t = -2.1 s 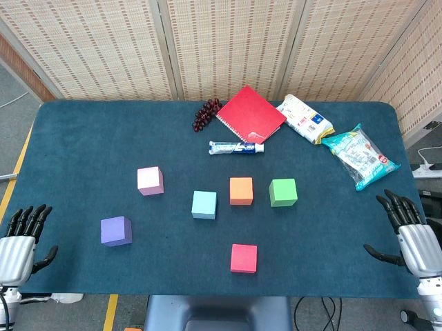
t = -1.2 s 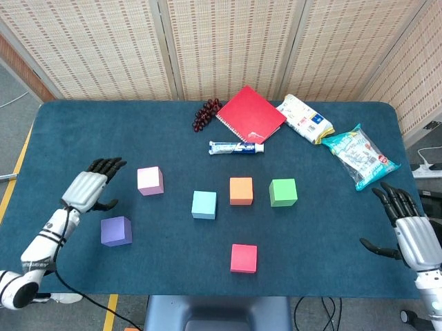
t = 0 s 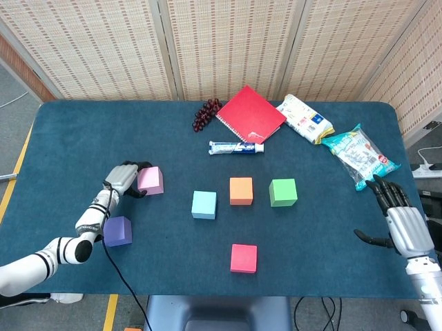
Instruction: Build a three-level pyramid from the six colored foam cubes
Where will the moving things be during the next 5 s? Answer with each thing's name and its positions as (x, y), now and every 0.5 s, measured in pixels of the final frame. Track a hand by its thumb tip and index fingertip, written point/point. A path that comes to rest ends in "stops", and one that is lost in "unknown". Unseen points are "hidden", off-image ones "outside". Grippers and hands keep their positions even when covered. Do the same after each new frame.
light pink foam cube: (151, 181) (156, 193) (168, 200) (177, 202) (181, 203) (182, 202) (186, 204) stops
left robot hand: (146, 192)/(152, 166) (152, 203)/(159, 178) (163, 210)/(173, 186) (173, 211)/(182, 187) (177, 213)/(186, 189) (178, 212)/(187, 188) (182, 214)/(191, 189) (182, 215)/(191, 190) (183, 215)/(191, 190) (184, 214)/(192, 190) (183, 216)/(193, 187)
right robot hand: (354, 230)/(365, 181) (352, 233)/(364, 183) (355, 234)/(366, 185) (358, 234)/(369, 185) (359, 235)/(371, 186) (362, 235)/(375, 186) (365, 235)/(378, 186) (366, 235)/(380, 186) (367, 236)/(381, 186) (368, 235)/(383, 186) (365, 234)/(378, 185)

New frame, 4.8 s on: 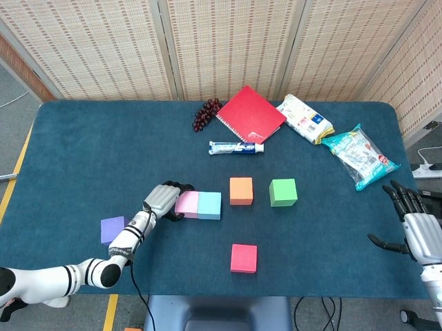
orange foam cube: (241, 191) (241, 191) (241, 191) (241, 191) (241, 191) (242, 191) (244, 198) (237, 204) (234, 206) (231, 206) (230, 205)
left robot hand: (184, 214)/(193, 188) (181, 218)/(193, 183) (157, 206)/(168, 169) (141, 212)/(150, 174) (131, 216)/(138, 178) (128, 217)/(135, 178) (128, 218)/(135, 180) (127, 218)/(132, 180) stops
right robot hand: (368, 235)/(383, 186) (359, 232)/(369, 183) (307, 214)/(301, 167) (271, 209)/(264, 167) (247, 205)/(240, 169) (243, 202)/(241, 174) (245, 210)/(244, 182) (239, 216)/(237, 188) (235, 218)/(233, 190) (232, 218)/(230, 190) (231, 216)/(230, 189)

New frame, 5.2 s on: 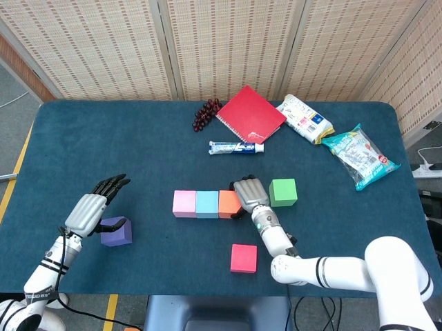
purple foam cube: (116, 231) (116, 231) (116, 231) (116, 231) (116, 231) (116, 231) (116, 231) (116, 231) (116, 231) (118, 229) (146, 203)
left robot hand: (125, 219)/(130, 180) (124, 219)/(129, 180) (124, 219)/(129, 180) (124, 219)/(129, 179) (123, 217)/(127, 178) (118, 219)/(122, 179) (110, 228)/(116, 189) (115, 246)/(123, 207) (115, 245)/(121, 208) (117, 239)/(122, 212) (144, 215)/(153, 187)
right robot hand: (231, 216)/(230, 189) (230, 217)/(228, 189) (230, 218)/(226, 184) (238, 215)/(230, 174) (248, 206)/(238, 165) (238, 205)/(227, 165) (253, 198)/(247, 154) (296, 196)/(297, 147) (311, 196)/(315, 147) (315, 198)/(320, 149) (321, 200)/(329, 150)

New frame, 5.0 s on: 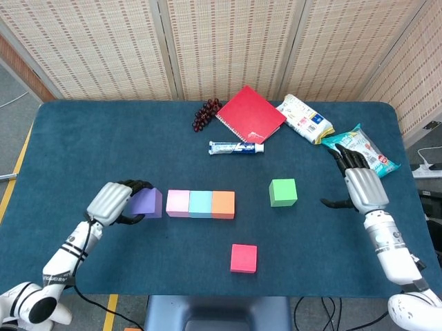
purple foam cube: (146, 203) (175, 198) (181, 196) (185, 196) (187, 197) stops
left robot hand: (144, 215)/(153, 187) (174, 208)/(185, 183) (180, 206)/(191, 181) (183, 207)/(194, 181) (186, 207)/(197, 183) (187, 207)/(198, 181) (187, 206)/(198, 181) (186, 204)/(199, 177) (186, 212)/(201, 178) (176, 210)/(191, 174) (180, 210)/(198, 174)
right robot hand: (321, 200)/(329, 150) (328, 202)/(338, 152) (329, 201)/(339, 151) (330, 201)/(340, 151) (331, 201)/(340, 152) (331, 201)/(340, 152) (331, 201)/(342, 151) (330, 201)/(341, 150) (330, 201)/(341, 150) (327, 203)/(334, 153) (320, 202)/(327, 152)

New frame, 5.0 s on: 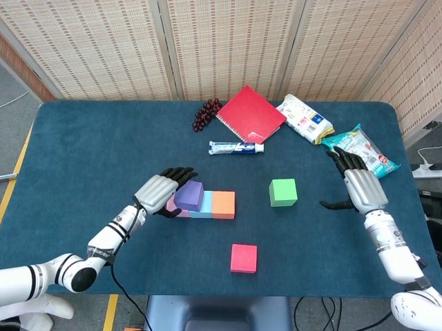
left robot hand: (180, 210)/(198, 174) (188, 206)/(203, 178) (190, 205)/(201, 182) (191, 207)/(201, 184) (191, 207)/(201, 184) (191, 207)/(201, 185) (191, 207)/(202, 185) (191, 206)/(202, 184) (192, 206)/(202, 183) (190, 210)/(204, 181) (179, 211)/(194, 174)

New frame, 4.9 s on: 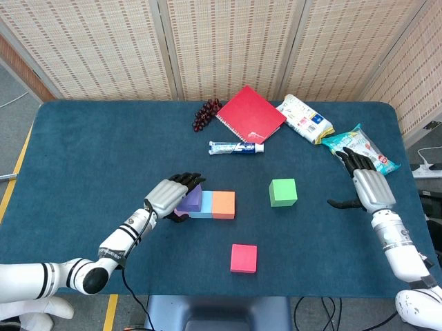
green foam cube: (283, 192) (283, 192) (283, 192) (281, 191) (263, 193) (233, 196) (216, 197) stops
left robot hand: (188, 215)/(205, 179) (142, 193)/(148, 152) (114, 196)/(115, 159) (107, 201)/(107, 165) (98, 206)/(99, 171) (92, 214)/(94, 180) (92, 221)/(94, 186) (92, 223)/(94, 188) stops
right robot hand: (328, 201)/(336, 152) (310, 204)/(311, 159) (289, 204)/(287, 170) (284, 202)/(284, 174) (265, 204)/(265, 176) (234, 207)/(234, 178) (216, 207)/(217, 179) (214, 208)/(215, 180) stops

